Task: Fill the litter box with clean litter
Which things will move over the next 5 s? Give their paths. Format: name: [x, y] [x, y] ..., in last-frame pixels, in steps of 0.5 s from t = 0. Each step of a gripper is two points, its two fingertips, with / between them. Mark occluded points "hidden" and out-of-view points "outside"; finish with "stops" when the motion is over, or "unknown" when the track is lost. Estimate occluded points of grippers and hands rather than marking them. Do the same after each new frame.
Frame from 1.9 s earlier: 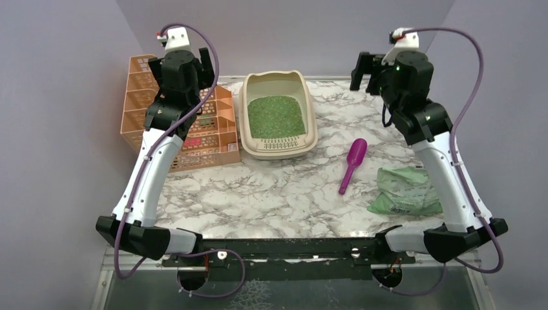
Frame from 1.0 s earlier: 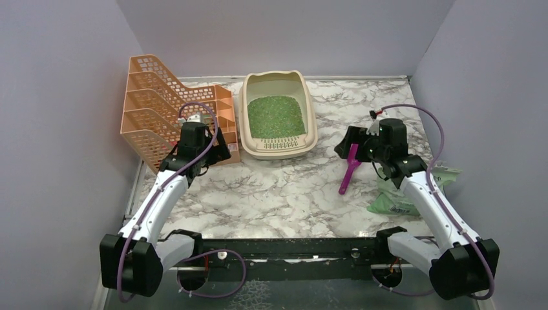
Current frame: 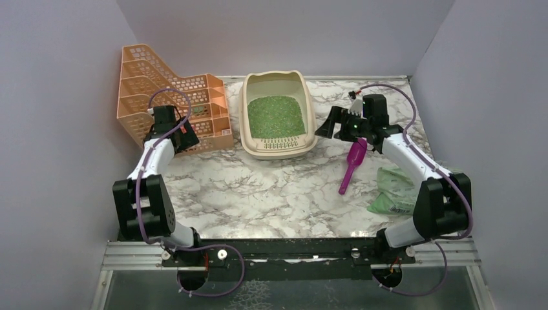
beige litter box: [278, 115] [278, 115] [278, 115] [278, 115] [278, 115] [281, 123] [285, 134] [292, 153] [295, 160] [279, 164] [266, 167]
robot's left gripper: [169, 153]/[191, 142] [184, 138]/[206, 130] [217, 72]/[240, 70] [243, 66]/[259, 62] [251, 67]/[265, 64] [256, 75]/[265, 76] [262, 96]/[270, 98] [262, 123]/[275, 128] [251, 123]/[271, 129] [223, 112]/[247, 114] [223, 116]/[247, 119]
robot's right gripper: [317, 132]/[334, 136] [312, 126]/[329, 130] [313, 107]/[330, 114] [311, 107]/[328, 114] [304, 115]/[319, 122] [303, 126]/[315, 132] [309, 150]/[321, 154] [318, 166]/[336, 170] [313, 162]/[331, 163] [294, 166]/[313, 166] [282, 174]/[302, 175]

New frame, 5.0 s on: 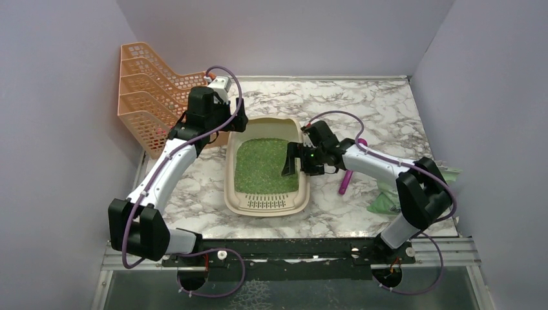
robot's left gripper: [223, 116]/[247, 119] [214, 120]/[238, 119] [181, 140]/[203, 130] [162, 144]/[181, 129] [163, 137]/[183, 124] [206, 117]/[229, 115] [222, 135]/[245, 135] [218, 132]/[242, 132] [234, 117]/[257, 121] [342, 141]/[355, 162] [381, 154]/[391, 173]
robot's right gripper: [282, 174]/[302, 175] [293, 156]/[316, 156] [301, 153]/[325, 151] [305, 153]/[329, 150] [325, 144]/[351, 146] [335, 145]/[361, 148] [291, 176]/[310, 177] [278, 174]/[297, 177] [317, 142]/[343, 147] [413, 122]/[437, 141] [417, 115]/[439, 136]

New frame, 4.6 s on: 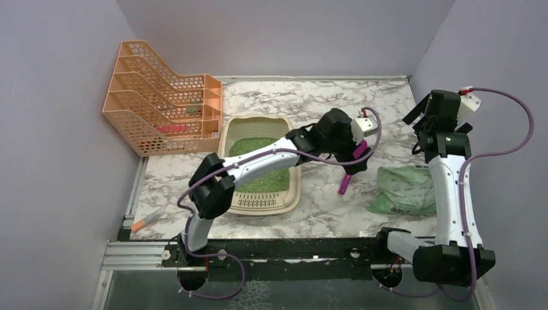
green litter bag: [410, 190] [410, 190] [410, 190] [389, 175] [367, 159] [348, 146] [340, 142] stops
purple scoop: [353, 164] [353, 164] [353, 164] [343, 160] [334, 156] [322, 148] [317, 143] stops
pale bag sealing clip: hidden hidden hidden hidden [378, 130] [365, 122] [357, 117] [355, 116] [355, 116] [356, 116] [366, 109]
robot's left gripper: [353, 146]/[366, 167] [387, 155]/[395, 172] [390, 174]/[390, 175] [380, 164]/[380, 165] [348, 138]/[348, 138] [326, 123]/[326, 123] [321, 119]/[321, 121] [318, 119]/[323, 130] [317, 113]/[324, 124] [318, 108]/[325, 119] [318, 113]/[325, 123]
robot's right gripper: [416, 118]/[439, 138] [417, 115]/[439, 135] [421, 127]/[440, 150] [424, 139]/[442, 164] [409, 135]/[431, 155] [389, 135]/[414, 147] [368, 123]/[391, 117] [361, 127]/[373, 108] [357, 125]/[362, 112] [359, 122]/[361, 118] [371, 114]/[374, 110]

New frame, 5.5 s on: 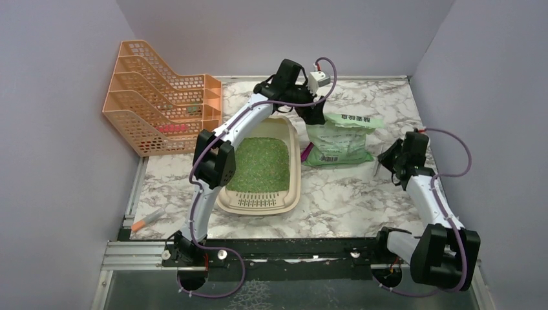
beige litter box: [258, 165] [258, 165] [258, 165] [258, 165] [258, 165] [258, 165] [258, 158] [258, 150] [259, 136] [261, 131] [261, 131]
pale bag sealing clip: [378, 162] [375, 176] stops
robot's left gripper: [315, 109]/[324, 121] [312, 102]/[322, 115] [298, 99]/[312, 108] [293, 98]/[307, 106] [266, 118]/[283, 128] [264, 192]/[279, 199] [262, 230]/[280, 237] [256, 212]/[277, 219] [243, 180]/[263, 185] [249, 182]/[268, 188] [264, 145]/[283, 153]
robot's right gripper: [381, 157]/[384, 160] [377, 170]/[386, 182] [384, 133]/[400, 144] [338, 115]/[353, 102] [331, 120]/[339, 102] [327, 121]/[334, 98] [329, 123]/[338, 100] [332, 119]/[344, 96] [332, 126]/[342, 103] [332, 123]/[338, 105] [335, 133]/[335, 132]

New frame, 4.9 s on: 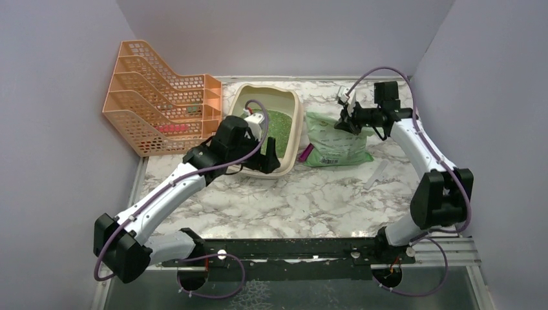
green litter bag: [337, 141] [328, 165] [311, 184] [305, 186] [304, 185] [307, 191] [311, 197] [310, 191] stops
robot's left gripper: [261, 157]/[279, 164] [267, 124]/[288, 132] [262, 116]/[283, 129] [285, 142]/[298, 158] [298, 167]/[302, 173] [301, 204]/[302, 204] [302, 208]/[302, 208] [301, 185]/[301, 186] [299, 180]/[302, 184] [298, 170]/[305, 179] [299, 170]/[305, 177]
robot's right gripper: [334, 126]/[334, 126] [324, 157]/[324, 156] [311, 168]/[311, 168] [304, 168]/[305, 159] [321, 136]/[335, 125] [323, 132]/[340, 135] [320, 137]/[336, 141] [328, 134]/[341, 128] [323, 160]/[329, 150] [329, 154]/[336, 141] [331, 165]/[337, 155]

